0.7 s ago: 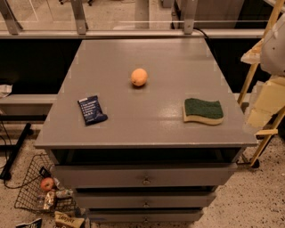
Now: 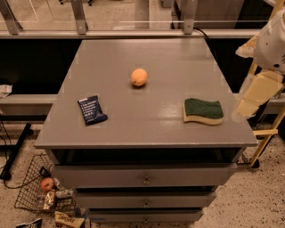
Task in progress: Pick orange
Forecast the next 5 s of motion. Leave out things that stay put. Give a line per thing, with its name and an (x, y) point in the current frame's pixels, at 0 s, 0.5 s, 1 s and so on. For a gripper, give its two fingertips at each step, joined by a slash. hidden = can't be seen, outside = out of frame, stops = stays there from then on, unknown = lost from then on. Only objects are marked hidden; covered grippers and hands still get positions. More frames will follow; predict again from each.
robot gripper: (236, 118)/(237, 52) (215, 96)/(216, 38) (194, 74)/(196, 24) (186, 77)/(188, 31) (172, 78)/(175, 35) (155, 79)/(160, 38) (140, 84)/(147, 41) (137, 87)/(143, 47) (139, 90)/(144, 54) (138, 90)/(142, 57) (138, 87)/(140, 64)

